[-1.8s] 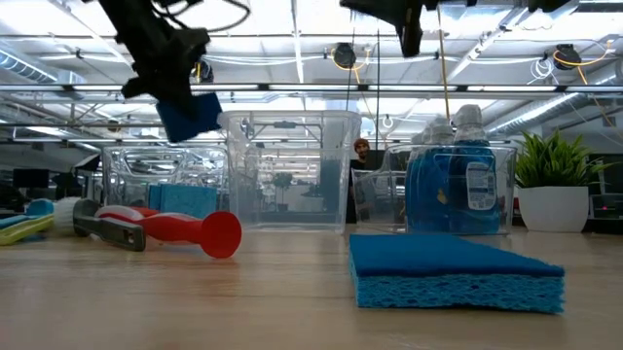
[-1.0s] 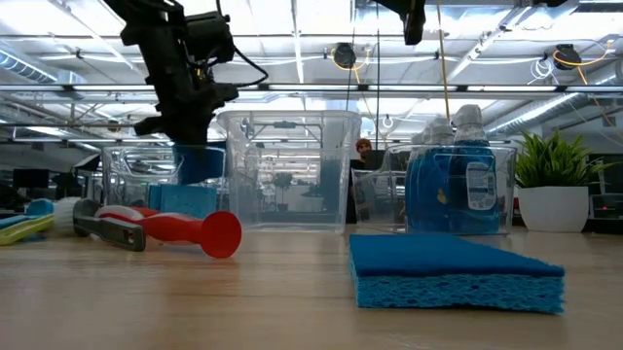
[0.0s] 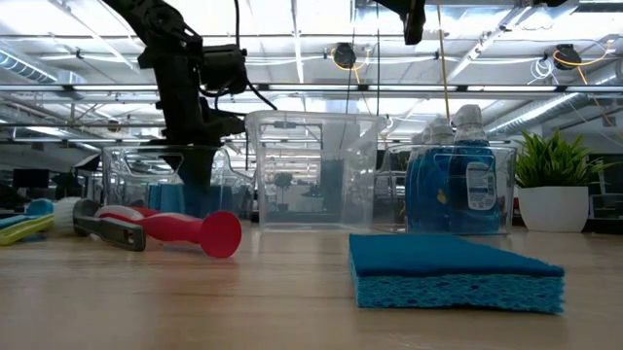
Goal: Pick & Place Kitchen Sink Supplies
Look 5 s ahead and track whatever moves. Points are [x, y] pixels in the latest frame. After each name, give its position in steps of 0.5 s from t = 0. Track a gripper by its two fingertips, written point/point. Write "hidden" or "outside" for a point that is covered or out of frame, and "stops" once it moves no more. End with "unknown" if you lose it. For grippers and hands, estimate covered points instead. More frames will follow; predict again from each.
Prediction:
robot's left gripper: [201, 194]/[210, 192] [185, 182]/[207, 174] [189, 123]/[209, 105] [173, 58]/[182, 28] outside outside outside outside/[37, 67] [86, 98]/[105, 70] [103, 70]/[114, 38] [99, 65]/[109, 30]

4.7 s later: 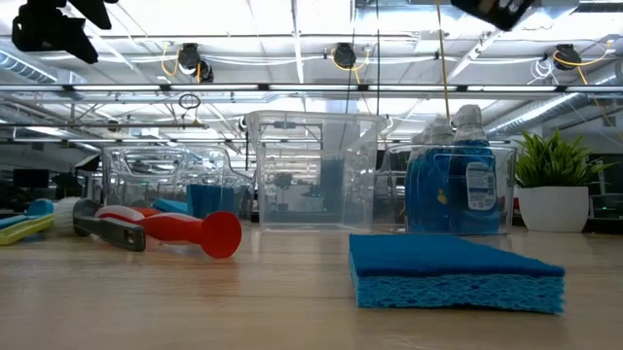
blue sponge: [448, 272] [448, 272] [448, 272] [448, 272] [448, 272] [448, 272] [448, 272] [448, 272] [449, 261] [450, 251] [483, 253]
robot's right gripper: outside outside [494, 13]/[502, 64] [458, 76]/[476, 123] [452, 38]/[463, 93] [402, 30]/[419, 84] [426, 94]/[446, 141] [412, 120]/[424, 157] [439, 166]/[426, 188] [447, 231]/[432, 241] [481, 251]/[464, 252]

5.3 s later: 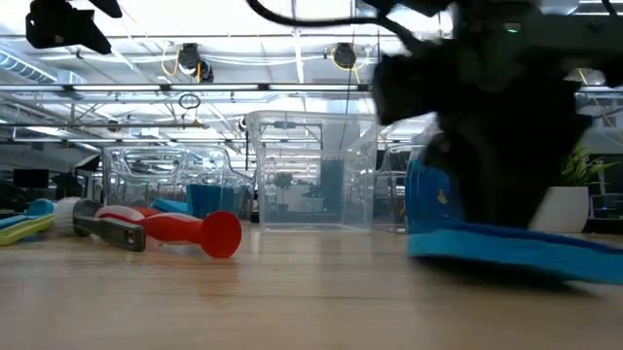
blue sponge: [521, 255] [555, 254] [555, 254] [555, 254] [549, 253] [547, 253] [551, 252] [496, 168] [425, 63] [364, 1] [349, 2]
robot's left gripper: [113, 55]/[121, 18] [118, 56]/[125, 20] [120, 56]/[128, 21] [123, 56]/[130, 22] [126, 56]/[133, 23] [128, 56]/[136, 24] [130, 56]/[138, 24] [130, 55]/[139, 23] [155, 19]/outside outside outside
robot's right gripper: [525, 256]/[502, 253] [550, 151]/[535, 164] [587, 77]/[602, 116] [583, 198]/outside [525, 200]/[590, 243] [561, 272]/[617, 291] [602, 291]/[619, 295] [546, 206]/[546, 207] [457, 89]/[457, 89] [373, 5]/[373, 5] [361, 7]/[361, 7]

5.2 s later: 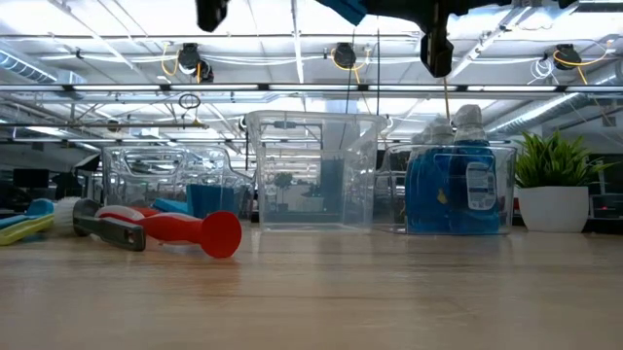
blue sponge: [343, 3] [339, 5] [332, 8] [319, 17] [271, 40] [208, 60] [183, 106] [185, 151] [184, 171] [182, 191] [179, 198]
robot's left gripper: outside outside [332, 19]/outside [337, 9]/[337, 8] [281, 38]/[282, 37] [214, 56]/[214, 55] [193, 102]/[194, 102] [197, 154]/[198, 154] [211, 176]/[211, 176] [199, 196]/[204, 194] [197, 188]/[214, 175]
robot's right gripper: [361, 8]/[361, 8] [360, 10]/[360, 10] [360, 12]/[360, 12] [360, 8]/[360, 14] outside/[361, 18] outside/[360, 3] outside outside outside outside outside

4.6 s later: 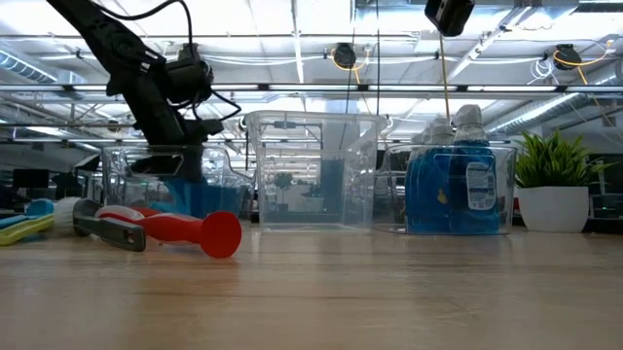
robot's left gripper: [198, 197]/[206, 192] [196, 183]/[214, 169] [183, 149]/[198, 131] [171, 95]/[179, 68] [138, 70]/[142, 42] [94, 80]/[97, 50] outside/[15, 155] [19, 166]/[38, 160] [20, 174]/[43, 169] [5, 196]/[32, 194] [23, 211]/[51, 208]

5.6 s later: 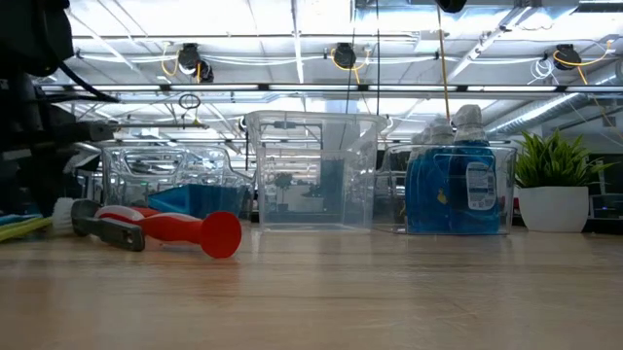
robot's left gripper: [8, 226]/[38, 222] [4, 220]/[34, 216] [12, 210]/[40, 206] [3, 211]/[32, 208] [2, 207]/[32, 202] [3, 213]/[33, 209] [1, 223]/[30, 221] outside/[29, 210] outside/[15, 211] [9, 169]/[37, 166] outside/[25, 200]

